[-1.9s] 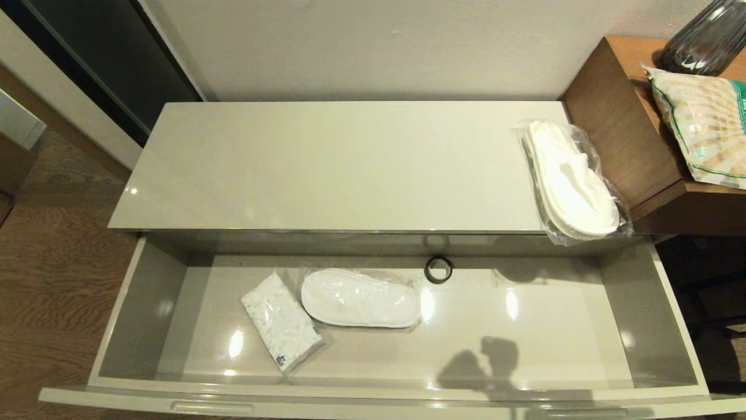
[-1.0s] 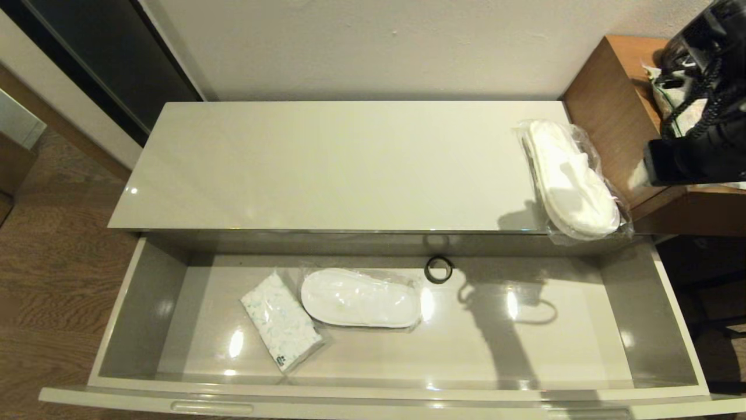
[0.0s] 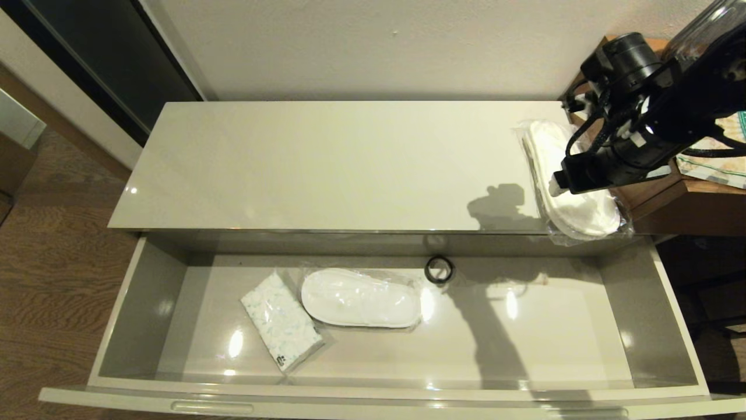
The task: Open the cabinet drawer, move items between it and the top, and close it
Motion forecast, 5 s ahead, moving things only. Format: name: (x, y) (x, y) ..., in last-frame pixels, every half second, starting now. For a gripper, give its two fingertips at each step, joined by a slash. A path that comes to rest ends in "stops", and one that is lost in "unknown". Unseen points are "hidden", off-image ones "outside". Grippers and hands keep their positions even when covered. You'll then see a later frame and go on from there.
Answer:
white slippers in plastic wrap: (572, 180) (573, 180) (574, 180) (579, 182) (600, 191) (623, 219) (640, 272) (624, 321) (579, 335) (544, 331) (532, 325)
robot's right gripper: (558, 187)/(625, 173) (547, 188)/(605, 178) (550, 196)/(587, 189) (568, 190)/(591, 186) (592, 201)/(604, 199) (619, 221)/(632, 220) (633, 277)/(646, 276) (621, 332)/(634, 331) (569, 332)/(579, 331) (531, 319)/(540, 318) (525, 323)/(544, 321)

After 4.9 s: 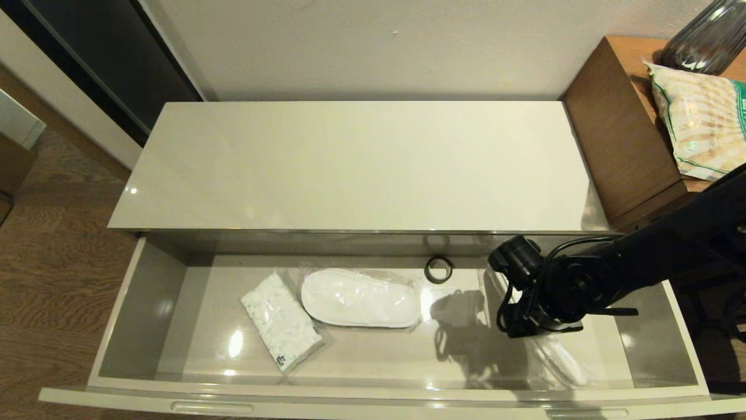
white slippers in plastic wrap: (535, 327) (524, 319) (523, 318) (523, 318) (523, 318) (523, 318) (523, 318) (518, 300) (506, 250) hidden hidden
glossy beige cabinet drawer: (395, 322) (395, 322) (395, 322) (395, 322) (395, 322) (395, 322) (395, 322) (394, 306) (391, 264) (389, 236) (388, 231)
robot's right gripper: (528, 320)/(538, 319) (516, 328)/(554, 323) (549, 329)/(594, 324) (645, 349)/(647, 349) outside outside outside (561, 386)/(563, 386) (543, 315)/(545, 315) (539, 248)/(540, 248) (556, 272)/(558, 272)

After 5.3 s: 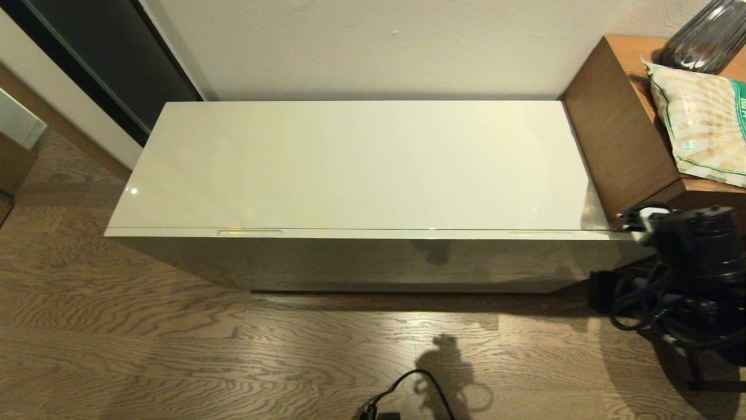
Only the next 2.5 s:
robot's right gripper: (600, 274)/(602, 274) outside outside outside outside outside

